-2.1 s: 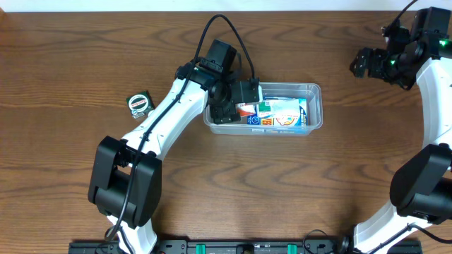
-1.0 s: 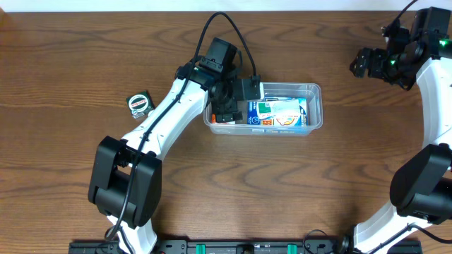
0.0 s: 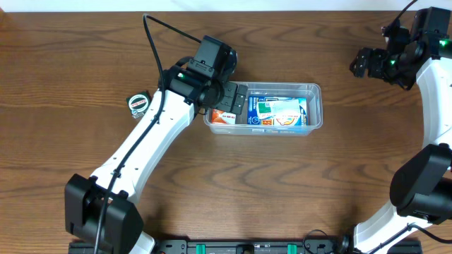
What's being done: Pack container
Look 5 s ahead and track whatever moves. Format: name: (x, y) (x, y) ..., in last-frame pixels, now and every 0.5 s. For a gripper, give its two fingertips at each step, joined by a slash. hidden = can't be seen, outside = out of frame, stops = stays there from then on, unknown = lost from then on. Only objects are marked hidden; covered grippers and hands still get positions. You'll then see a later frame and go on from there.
robot's left gripper: (207, 92)/(241, 99) (209, 94)/(231, 94) (195, 83)/(220, 82) (205, 94)/(226, 95) (210, 95)/(230, 96) (219, 105)/(236, 106) (223, 107)/(233, 107) (221, 108)/(230, 108) (220, 109)/(228, 109) (226, 110)/(235, 111) (223, 111)/(232, 112)

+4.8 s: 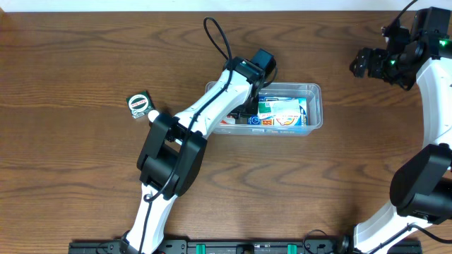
robot's left gripper: (229, 112)/(238, 112) (222, 108)/(231, 109) (221, 107)/(230, 108) (224, 107)/(233, 108) (231, 109)/(240, 110) (235, 110)/(244, 110) (225, 108)/(234, 109) (184, 65)/(206, 64) (118, 81)/(141, 71) (121, 99)/(145, 88) (128, 114)/(151, 104)

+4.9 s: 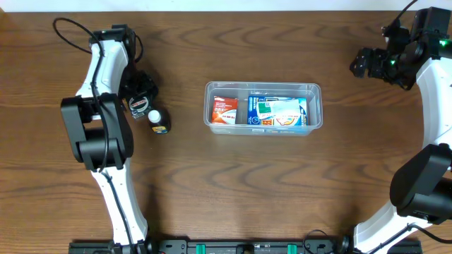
red and white medicine box: (225, 111) (225, 111) (225, 111) (225, 111) (224, 111) (223, 111) (219, 110) (217, 110) (212, 109) stops
dark green box with white circle: (140, 104) (140, 104) (140, 100) (162, 83) (214, 97) (219, 104) (219, 104) (221, 108) (216, 109) stops
clear plastic container: (263, 109) (263, 109) (263, 109) (263, 109) (263, 109) (262, 109) (257, 109) (256, 109) (249, 108) stops
robot's left gripper: (127, 112)/(150, 102) (134, 113)/(151, 106) (133, 112)/(150, 106) (152, 84)/(172, 78) (213, 106)/(233, 107) (212, 113)/(230, 115) (206, 105)/(225, 106) (206, 106)/(230, 109) (196, 105)/(221, 108) (181, 97)/(208, 99) (140, 109)/(165, 105)

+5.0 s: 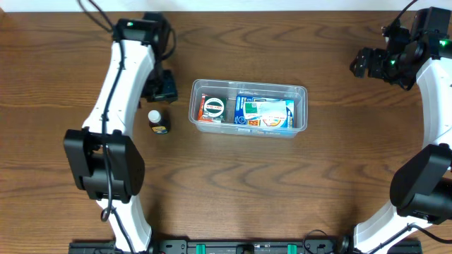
dark bottle with white cap: (159, 121) (159, 121) (161, 121) (162, 120) hidden hidden (229, 111) (229, 111) (228, 111) stops
robot's left gripper: (140, 109)/(165, 105) (148, 125)/(170, 120) (156, 118)/(164, 116) (154, 114)/(162, 112) (177, 89)/(186, 89) (223, 94)/(231, 99) (231, 94)/(237, 100) (232, 96)/(238, 102) (229, 95)/(234, 101) (218, 86)/(239, 107) (213, 70)/(244, 90)

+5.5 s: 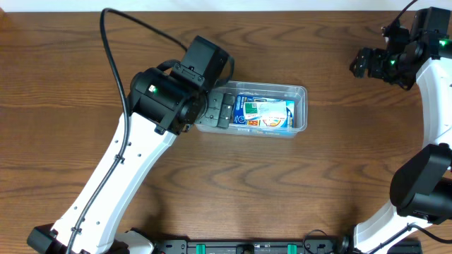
robot's left gripper: (179, 103)/(220, 110) (144, 88)/(187, 83) (108, 115)/(146, 105) (116, 137)/(153, 134) (118, 140)/(155, 137) (115, 139)/(153, 137) (116, 141)/(154, 139) (121, 145)/(157, 142) stops
robot's right gripper: (351, 67)/(384, 73) (351, 67)/(384, 73) (351, 67)/(384, 73) (351, 67)/(384, 73) (351, 67)/(384, 73) (351, 67)/(384, 73) (351, 67)/(384, 73) (351, 67)/(384, 73) (351, 67)/(384, 73) (352, 66)/(385, 72) (337, 53)/(383, 45)

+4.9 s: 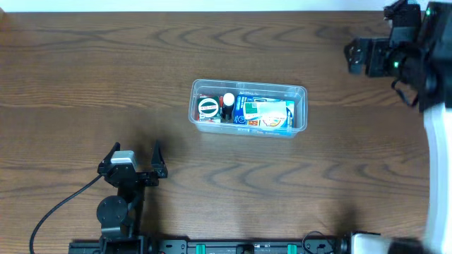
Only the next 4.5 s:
robot's right gripper: (343, 49)/(386, 45) (351, 96)/(407, 80) (326, 129)/(370, 118) (318, 142)/(357, 132) (321, 144)/(359, 139) stops

